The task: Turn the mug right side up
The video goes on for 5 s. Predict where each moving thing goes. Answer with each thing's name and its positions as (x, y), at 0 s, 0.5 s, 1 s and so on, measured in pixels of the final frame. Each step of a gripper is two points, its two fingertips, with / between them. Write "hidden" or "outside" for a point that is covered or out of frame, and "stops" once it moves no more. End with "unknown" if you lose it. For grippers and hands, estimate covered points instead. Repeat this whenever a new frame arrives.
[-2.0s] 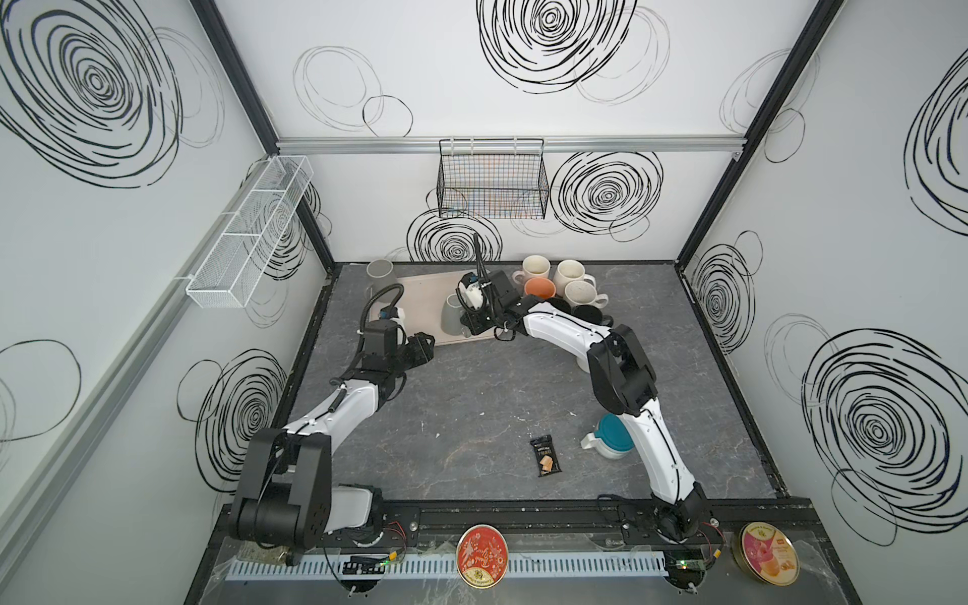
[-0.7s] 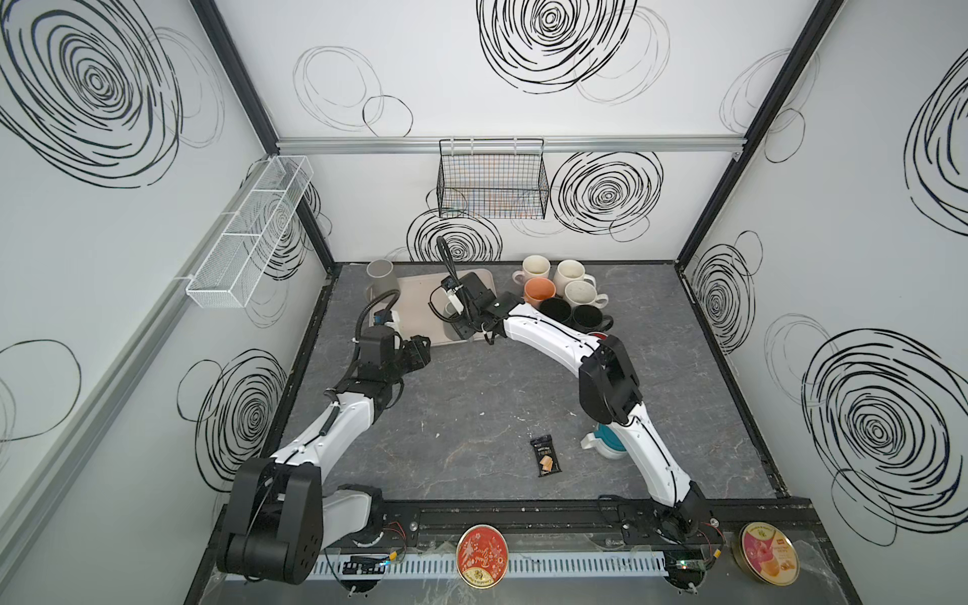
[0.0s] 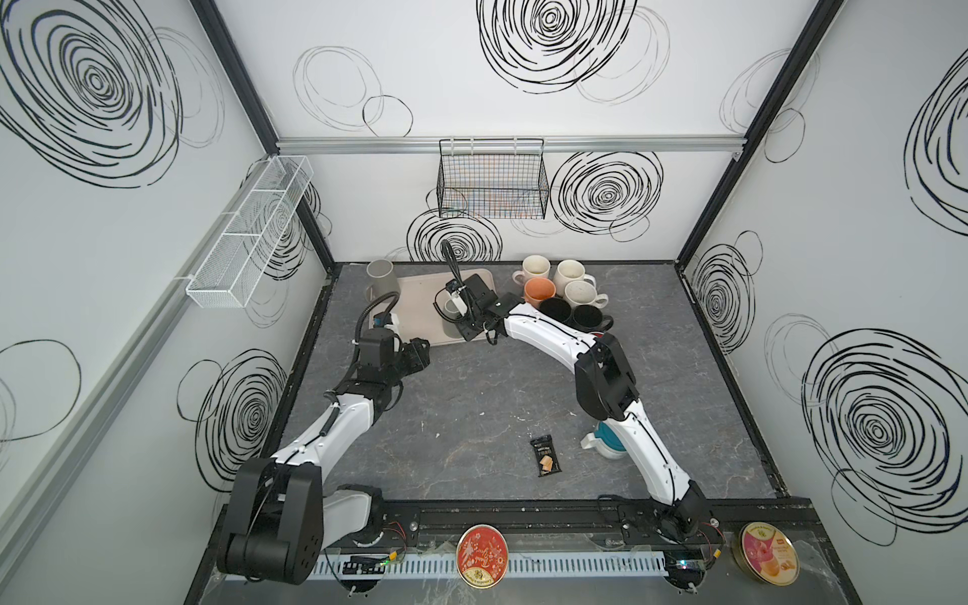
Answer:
light gray mug with cream interior: (454, 315) (451, 305) (449, 296) (446, 280) (440, 252) (436, 237) (434, 239) (439, 240) (470, 255) (508, 294) (543, 325)
robot's left gripper: (411, 350)/(428, 343) (410, 348)/(426, 342) (408, 347)/(423, 341) (408, 330)/(424, 327) (404, 295)/(427, 303) (418, 275)/(434, 287) (440, 262)/(448, 273) (445, 264)/(446, 266) (459, 271)/(462, 273) (502, 311)/(505, 314) (530, 338)/(533, 341)
robot's right gripper: (462, 325)/(469, 319) (463, 323)/(466, 321) (464, 315)/(466, 314) (460, 285)/(462, 283) (457, 255)/(459, 253) (456, 257)/(456, 255) (455, 258)/(455, 256) (459, 258)/(460, 252) (497, 259)/(506, 251) (548, 265)/(563, 263) (581, 271)/(596, 272)

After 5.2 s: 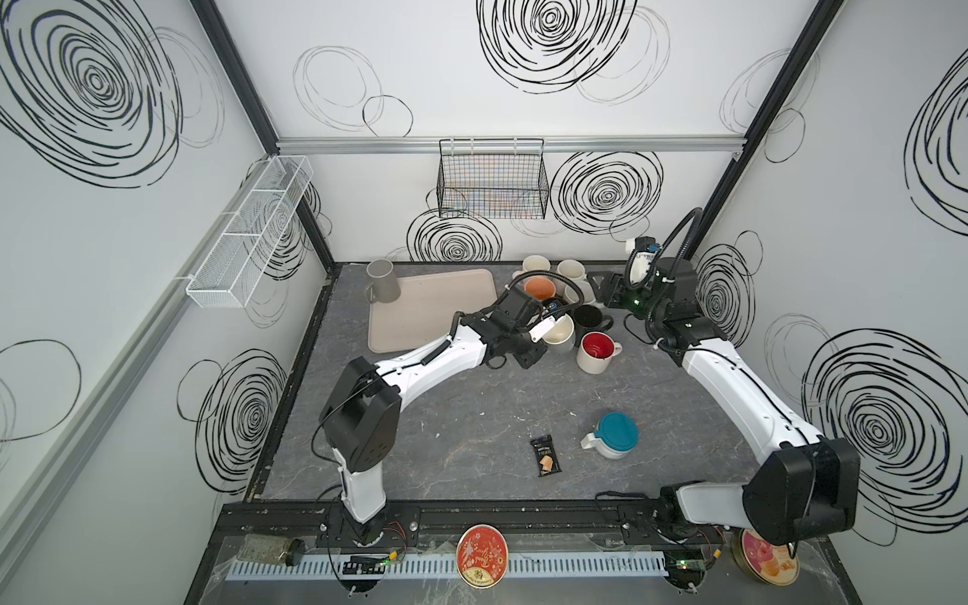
tall gray mug: (383, 281) (383, 281) (383, 281) (383, 281) (383, 281) hidden (383, 281) (383, 281) (402, 293) (427, 307) (442, 315)
robot's left gripper: (540, 343)/(543, 346) (544, 347)/(547, 350) (540, 349)/(542, 353) (538, 339)/(547, 352) (510, 297)/(526, 314) (400, 278)/(430, 287) (362, 269)/(392, 264) (358, 262)/(383, 250) (373, 267)/(390, 256) (405, 279)/(419, 272) (440, 299)/(453, 291)
robot's right gripper: (588, 275)/(604, 276) (605, 278)/(622, 280) (603, 280)/(620, 282) (602, 280)/(619, 282) (579, 288)/(595, 288) (525, 292)/(541, 288) (486, 296)/(501, 290) (479, 303)/(494, 297) (479, 303)/(494, 297) (484, 316)/(498, 311) (478, 326)/(493, 321)

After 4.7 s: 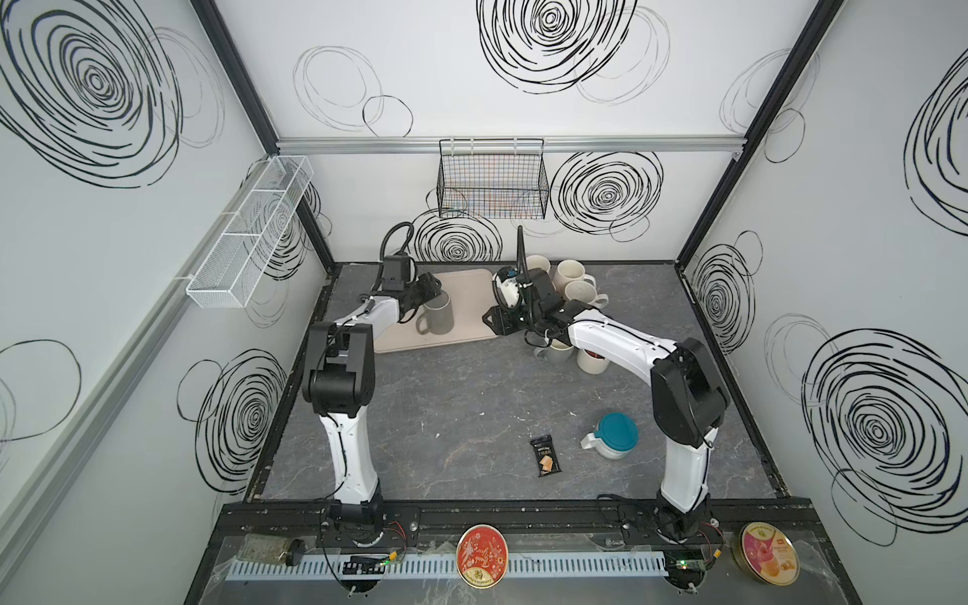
tall gray mug: (437, 313) (445, 316) (451, 315) (456, 312) (457, 312) (457, 312) (455, 307) (448, 286) (437, 260) (426, 258) (421, 258)
robot's left gripper: (428, 292)/(440, 284) (424, 306)/(436, 297) (436, 340)/(444, 334) (451, 341)/(460, 336) (440, 344)/(449, 339) (428, 349)/(438, 343) (407, 346)/(418, 340) (394, 335)/(409, 328) (401, 311)/(416, 312) (413, 298)/(422, 301) (422, 286)/(427, 291)
robot's right gripper: (483, 320)/(498, 315) (472, 336)/(486, 332) (456, 329)/(471, 325) (455, 324)/(472, 319) (457, 324)/(472, 318) (463, 321)/(467, 320) (463, 324)/(466, 322) (455, 301)/(459, 299) (447, 279)/(449, 278) (441, 277)/(442, 276) (436, 283)/(437, 280)

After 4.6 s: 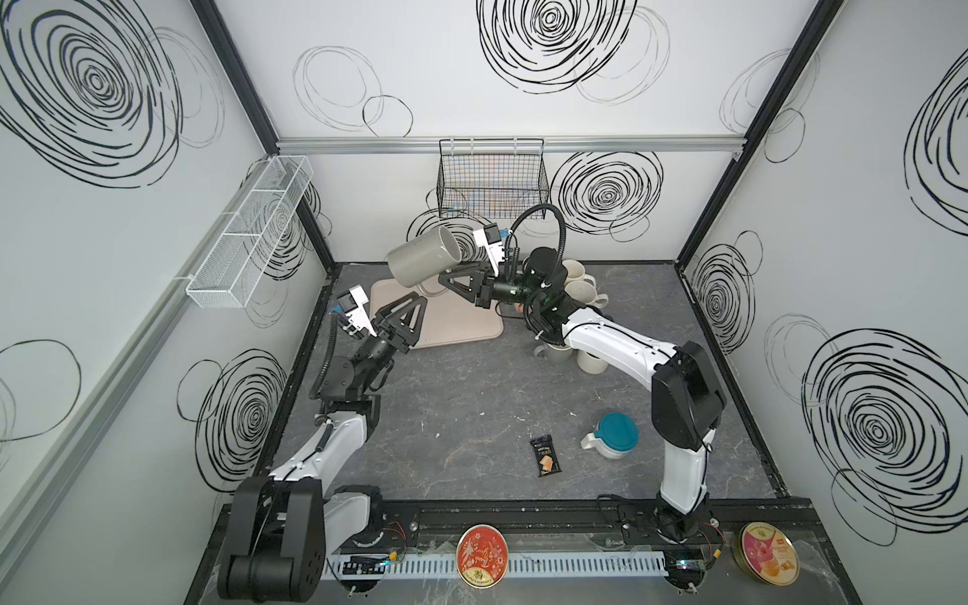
tall gray mug: (423, 257) (421, 258) (418, 258) (439, 266) (473, 279) (520, 306) (558, 341) (571, 356) (577, 365) stops
robot's left gripper: (415, 294)/(423, 298) (423, 285)/(428, 289) (427, 283)/(427, 284) (439, 288)/(439, 289) (466, 297)/(468, 298) (508, 322)/(511, 324) (545, 355)/(547, 359) (559, 362)/(561, 366) (556, 369)/(558, 373) (555, 366)/(558, 372) (553, 350)/(562, 367)
robot's right gripper: (440, 279)/(440, 277) (436, 282)/(436, 280) (436, 280)/(436, 278) (455, 281)/(457, 274) (496, 286)/(506, 280) (552, 292)/(568, 289) (582, 300)/(600, 300) (618, 303)/(638, 306) (622, 317)/(643, 321) (629, 328)/(662, 335) (641, 320)/(681, 331)

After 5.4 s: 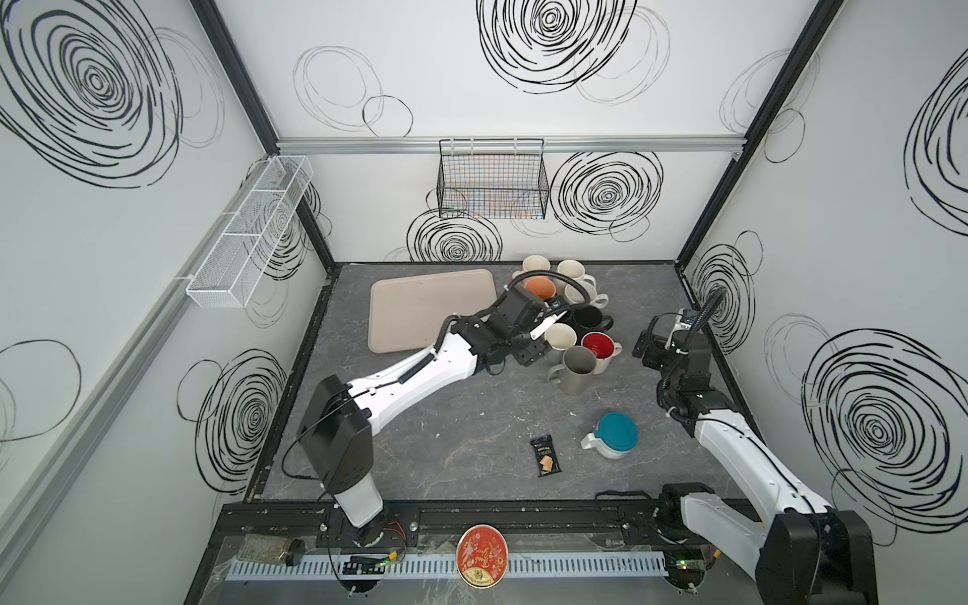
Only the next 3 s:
robot's left gripper: (525, 318)/(542, 342) (403, 291)/(441, 302) (350, 346)/(388, 340) (356, 353)/(392, 345) (355, 346)/(392, 339) (366, 348)/(404, 343) (368, 346)/(405, 342)
robot's right gripper: (644, 332)/(684, 343) (645, 332)/(683, 343) (645, 337)/(683, 345) (638, 353)/(674, 360) (633, 342)/(668, 347) stops

